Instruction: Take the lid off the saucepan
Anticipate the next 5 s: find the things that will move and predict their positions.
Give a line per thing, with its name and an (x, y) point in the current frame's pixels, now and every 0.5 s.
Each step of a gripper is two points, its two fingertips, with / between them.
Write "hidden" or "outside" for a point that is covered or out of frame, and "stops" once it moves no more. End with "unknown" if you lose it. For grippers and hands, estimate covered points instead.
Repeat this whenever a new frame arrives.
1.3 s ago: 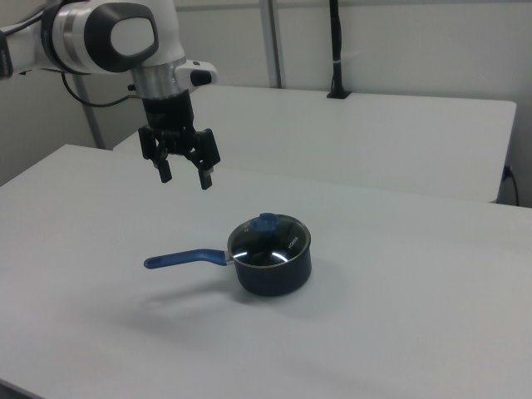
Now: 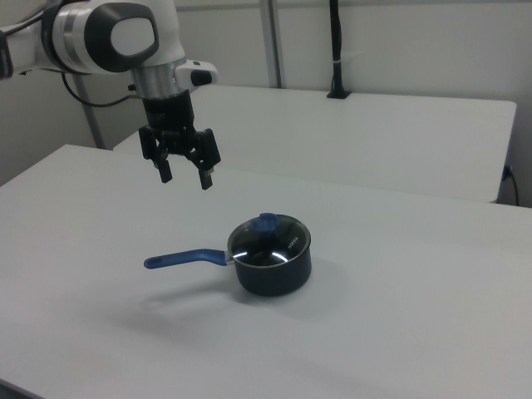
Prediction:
gripper: (207, 187)/(171, 181) (211, 184)/(174, 178) (234, 182)/(197, 178) (270, 193)/(231, 191) (281, 206)/(248, 199) (282, 213)/(252, 203) (288, 223)/(258, 213) (283, 225)/(254, 216) (283, 226)/(255, 217) (280, 228)/(253, 219) (279, 230)/(254, 222)

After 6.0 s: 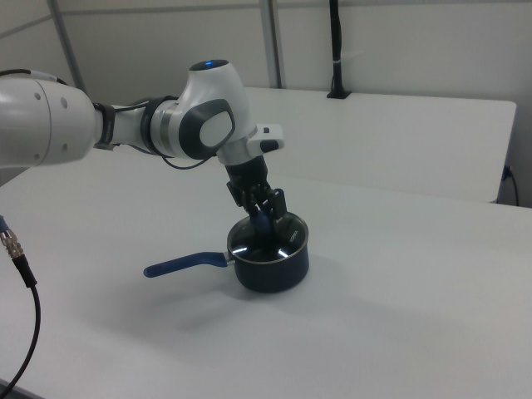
glass lid with blue knob: (268, 234) (267, 222) (236, 216) (199, 212) (162, 208) (145, 236) (137, 254) (134, 263) (132, 272) (130, 277) (129, 283)
gripper: (278, 230)/(259, 224) (278, 216)/(260, 209) (257, 208)/(239, 201) (211, 195)/(194, 189) (171, 203)/(155, 197) (152, 231)/(135, 227) (150, 251)/(132, 246) (145, 253)/(127, 249) (144, 264)/(126, 260) (140, 270)/(122, 267) (140, 275)/(122, 272)

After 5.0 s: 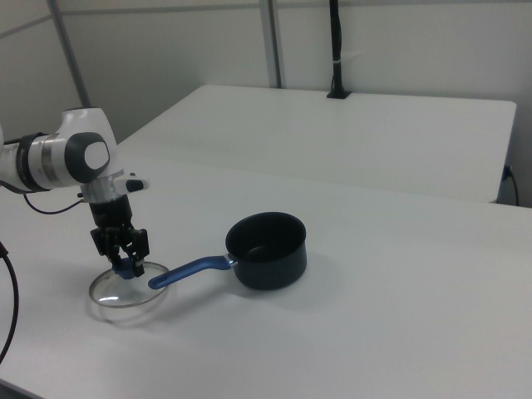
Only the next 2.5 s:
gripper: (140, 275)/(122, 272) (140, 278)/(122, 276) (143, 278)/(118, 276) (147, 268)/(119, 265) (167, 228)/(138, 225) (178, 207)/(144, 204)

